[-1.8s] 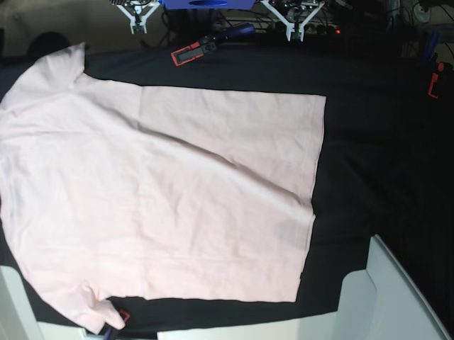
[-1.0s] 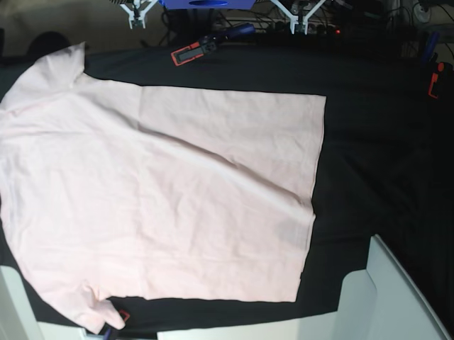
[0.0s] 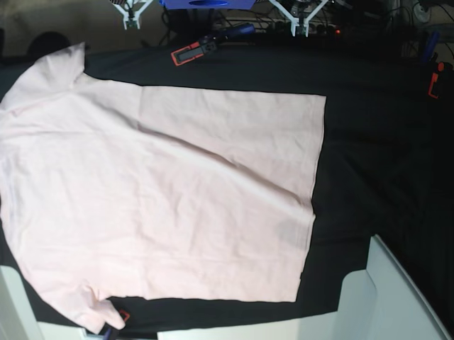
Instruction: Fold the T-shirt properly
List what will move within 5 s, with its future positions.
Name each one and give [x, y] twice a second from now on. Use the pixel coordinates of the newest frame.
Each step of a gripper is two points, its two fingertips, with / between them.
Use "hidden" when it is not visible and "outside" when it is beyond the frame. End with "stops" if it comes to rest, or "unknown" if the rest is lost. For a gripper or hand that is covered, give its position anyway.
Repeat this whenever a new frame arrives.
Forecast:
left gripper: outside outside outside [30, 64]/[15, 66] [25, 84]/[9, 87] [19, 90]/[5, 97] [30, 80]/[20, 95] [46, 71]/[37, 92] [48, 71]/[39, 92] [49, 75]/[41, 96] [51, 76]/[43, 99]
right gripper: outside outside outside [333, 37]/[352, 39] [332, 40]/[351, 42] [331, 44]/[350, 47] [331, 48]/[350, 51] [334, 53]/[354, 55] [336, 147]/[357, 146] [335, 152]/[357, 150] [344, 126]/[358, 121]

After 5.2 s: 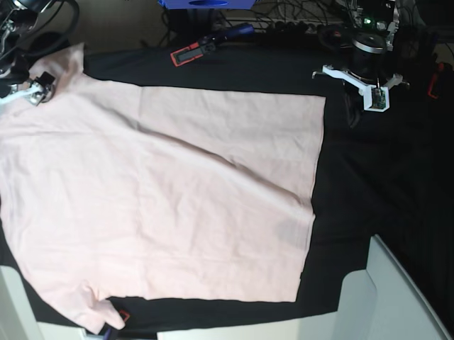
left gripper: [52, 76]/[43, 99] [49, 76]/[42, 98] [47, 78]/[42, 97] [43, 82]/[41, 93] [41, 84]/[40, 90] [41, 85]/[40, 91] [40, 86]/[40, 92] [40, 86]/[40, 92] [40, 86]/[40, 92] [40, 86]/[40, 92] [34, 89]/[33, 94]
right gripper: [351, 127]/[359, 120] [350, 99]/[358, 94] [340, 90]/[349, 85] [324, 89]/[332, 85] [314, 94]/[320, 92] [312, 109]/[318, 107] [304, 108]/[311, 105] [313, 107]/[320, 104] [317, 115]/[323, 112] [313, 116]/[319, 114] [310, 111]/[315, 110]

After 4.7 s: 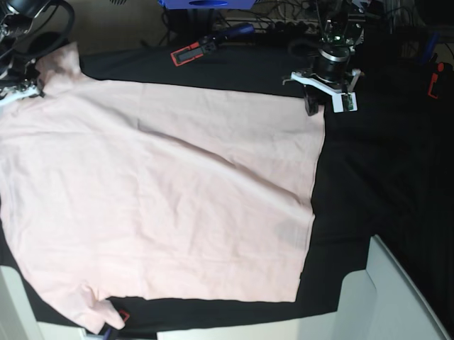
pale pink T-shirt: [144, 190] [144, 189] [145, 187] [145, 185] [146, 185] [150, 185] [149, 189] [147, 198] [146, 206] [145, 212] [145, 216]
left gripper: [40, 86]/[40, 92] [30, 90]/[29, 96] [20, 93]/[19, 98] [16, 95]/[14, 100] [24, 99]/[21, 104] [20, 101]/[17, 105] [14, 110]/[11, 114] [14, 129]/[11, 133] [19, 143]/[16, 148] [20, 154]/[18, 158] [16, 159]/[13, 163]
right gripper: [310, 115]/[316, 113] [310, 109]/[315, 107] [309, 105]/[312, 104] [305, 106]/[307, 105] [309, 107]/[312, 106] [324, 106]/[327, 105] [325, 114]/[327, 113] [324, 130]/[327, 130] [325, 140]/[328, 140] [325, 150]/[327, 149] [319, 156]/[322, 155]

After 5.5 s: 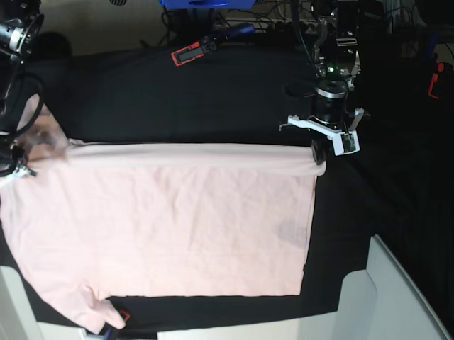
left gripper: [22, 163]/[19, 167] [26, 168]/[20, 180] [31, 174]/[22, 193] [21, 153]/[9, 173] [43, 121]/[29, 134] [50, 125]/[39, 133] [60, 140]/[54, 145] [61, 166]/[56, 172] [59, 185]/[54, 191] [69, 202]/[65, 208] [75, 211]/[69, 222]
right gripper: [318, 164]/[321, 164] [319, 178]/[323, 176] [320, 191]/[325, 188] [340, 192]/[346, 187] [345, 138]/[350, 134] [344, 135]/[349, 131] [345, 134]/[350, 129] [346, 130]/[351, 126] stops

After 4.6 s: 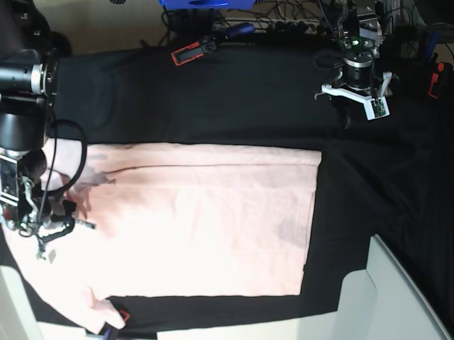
left gripper: [72, 205]/[68, 212] [75, 213]/[70, 225] [78, 221]/[71, 237] [71, 200]/[63, 222] [72, 166]/[63, 190] [75, 152]/[66, 177] [80, 150]/[71, 176] [83, 150]/[74, 176] [84, 149]/[74, 173] [93, 147]/[83, 169] [126, 148]/[122, 169]
right gripper: [345, 129]/[350, 125] [344, 127]/[349, 123] [343, 126]/[348, 122] [336, 148]/[343, 144] [320, 182]/[326, 178] [310, 183]/[317, 181] [308, 180]/[314, 178] [309, 179]/[314, 178] [309, 188]/[313, 187] [310, 199]/[314, 197] [317, 189]/[322, 187]

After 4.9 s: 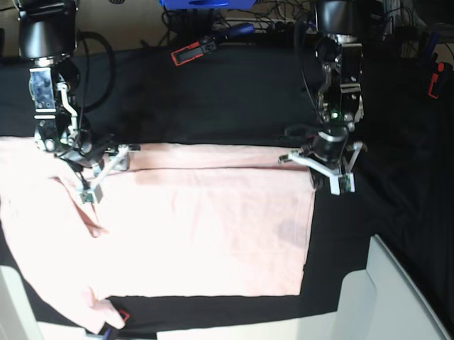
left gripper: [124, 148]/[121, 169] [133, 146]/[129, 167] [120, 146]/[113, 167] [52, 145]/[42, 164] [30, 145]/[21, 154] [18, 153]/[10, 166] [24, 154]/[19, 172] [30, 148]/[24, 158] [34, 148]/[28, 157] stops
right gripper: [316, 189]/[321, 187] [320, 188]/[327, 185] [325, 177]/[333, 174] [324, 150]/[332, 147] [317, 144]/[324, 139] [317, 139]/[325, 136] [316, 138]/[323, 135] [315, 144]/[322, 139] [314, 164]/[319, 157] [312, 175]/[319, 170] [302, 176]/[312, 167]

